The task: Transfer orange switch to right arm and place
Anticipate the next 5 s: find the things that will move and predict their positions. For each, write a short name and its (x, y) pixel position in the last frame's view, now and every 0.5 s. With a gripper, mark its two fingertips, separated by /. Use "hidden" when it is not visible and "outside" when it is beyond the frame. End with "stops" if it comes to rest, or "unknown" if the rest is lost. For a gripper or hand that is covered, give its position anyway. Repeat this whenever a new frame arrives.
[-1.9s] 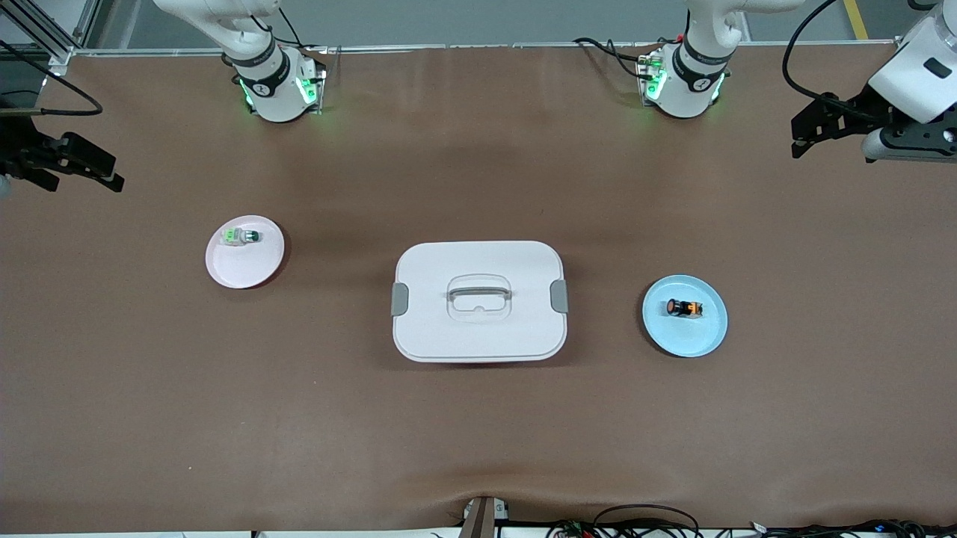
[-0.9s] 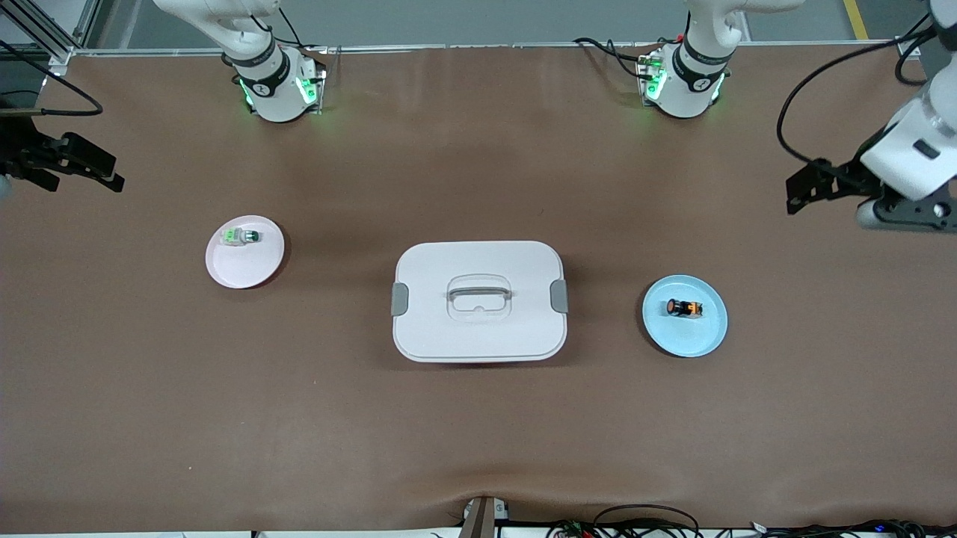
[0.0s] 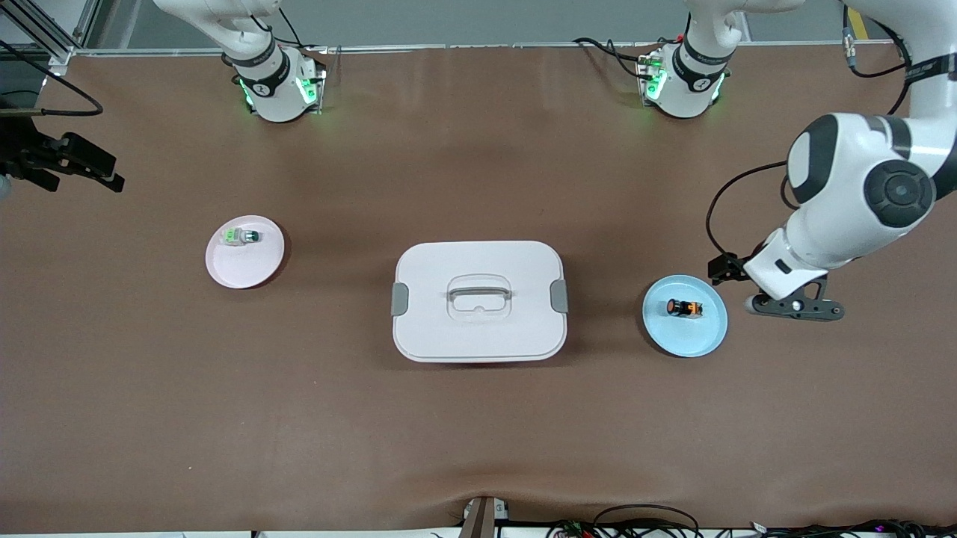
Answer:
orange and black switch: (685, 308) (685, 308) (685, 308) (685, 308) (685, 308) (685, 308) (677, 304) (656, 293) (633, 280) (571, 252) (499, 219)
robot's left gripper: (717, 281)/(768, 286) (698, 293)/(744, 298) (688, 302)/(732, 307) (676, 306)/(717, 310) (671, 304)/(711, 308) (667, 306)/(699, 310) (666, 308)/(697, 311) (657, 299)/(690, 300) (623, 286)/(658, 284) (571, 267)/(605, 261) (488, 222)/(520, 205)

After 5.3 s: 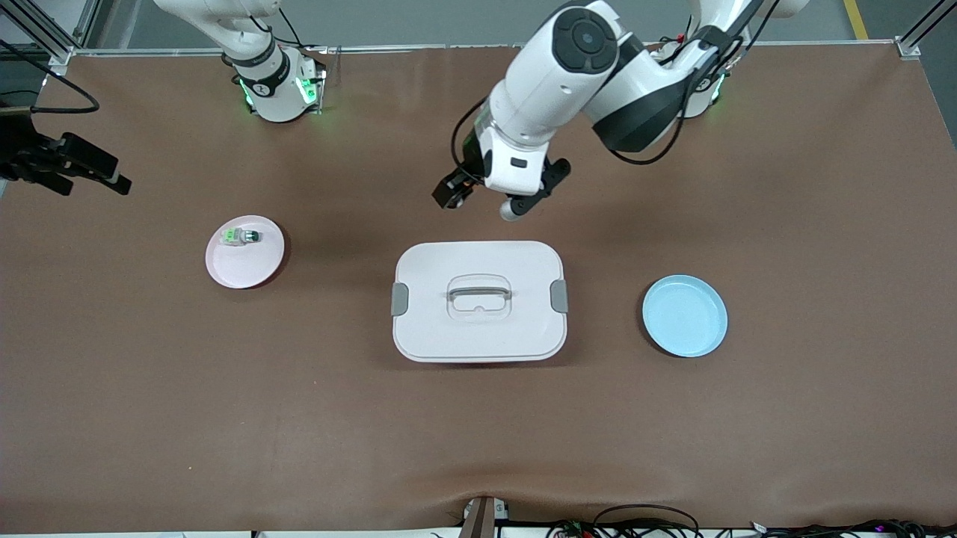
orange and black switch: (447, 196) (404, 190) (381, 187) (375, 192) (375, 193) (377, 194) (377, 195) (376, 196) (371, 196) (331, 202) (249, 210)
robot's left gripper: (441, 203)/(468, 181) (395, 196)/(412, 166) (369, 188)/(381, 157) (367, 195)/(378, 163) (366, 197)/(378, 165) (367, 200)/(379, 167) (368, 202)/(379, 170) (368, 205)/(380, 169) (372, 208)/(388, 166) (399, 223)/(416, 180) (470, 259)/(496, 220)
robot's right gripper: (73, 190)/(127, 189) (160, 212)/(189, 208) (245, 195)/(266, 186) (318, 179)/(348, 161) (346, 195)/(378, 179) (365, 200)/(396, 187) (382, 197)/(396, 191) (381, 198)/(395, 191) (381, 198)/(396, 190) (332, 211)/(350, 198) (241, 221)/(255, 204)

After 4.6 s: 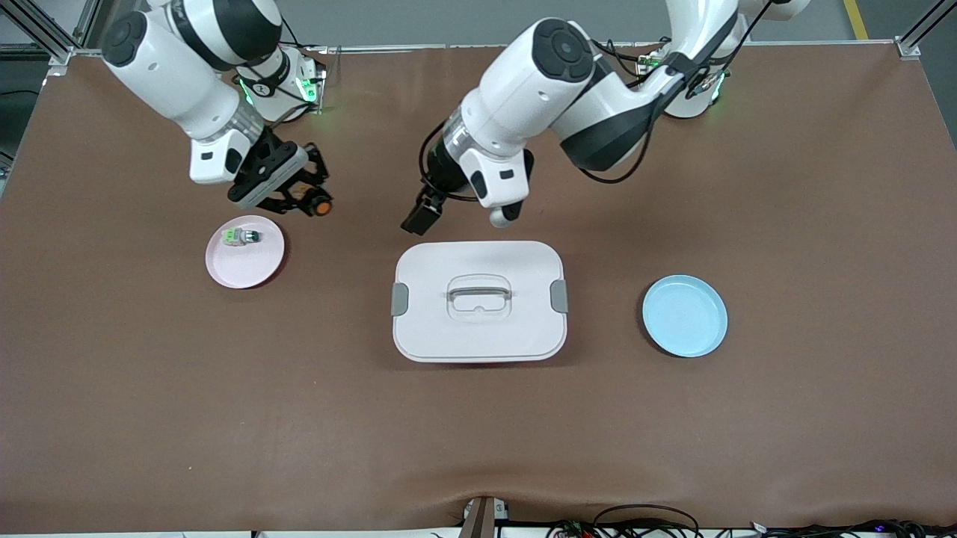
orange and black switch: (317, 205) (235, 211) (210, 221) (218, 238) (227, 254) (235, 258) (243, 260) stops
robot's left gripper: (405, 227)/(423, 184) (483, 264)/(513, 228) (577, 277)/(624, 255) (674, 275)/(728, 264) (738, 265)/(795, 256) (791, 254)/(850, 242) (821, 223)/(887, 217) (806, 207)/(877, 206) (808, 180)/(878, 179) (800, 163)/(868, 162) (807, 166)/(873, 165)
robot's right gripper: (314, 213)/(331, 199) (229, 223)/(243, 205) (203, 233)/(215, 216) (209, 251)/(220, 236) (224, 267)/(233, 253) (234, 270)/(243, 256) (242, 271)/(250, 258) (242, 275)/(254, 255) (237, 281)/(257, 251) (229, 279)/(249, 246) (188, 262)/(213, 225)

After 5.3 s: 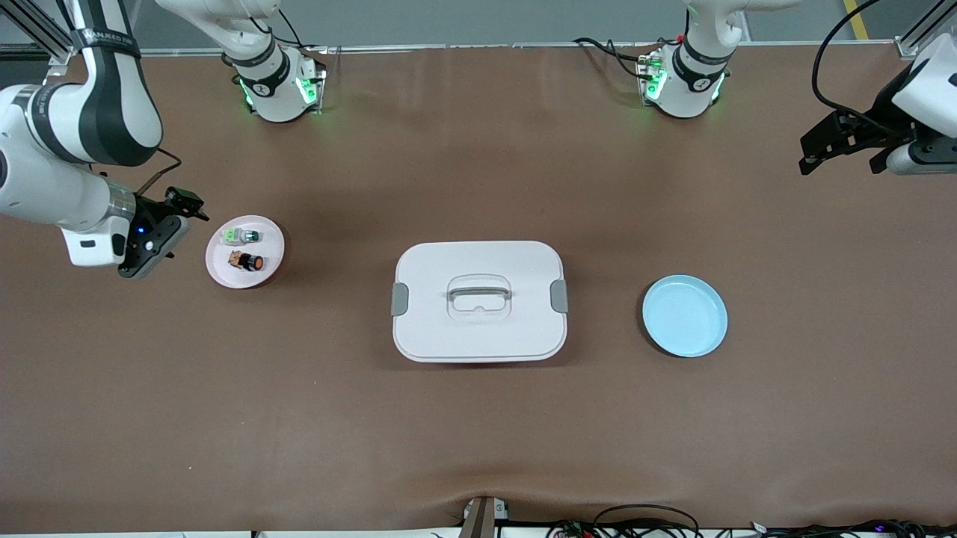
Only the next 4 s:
robot's right gripper: (171, 252)/(203, 218) (141, 225)/(188, 205) (105, 219)/(161, 208) (58, 209)/(119, 206) (39, 205)/(99, 204) (4, 195)/(70, 196) (25, 182)/(90, 181) outside/(65, 173) (2, 169)/(70, 168)

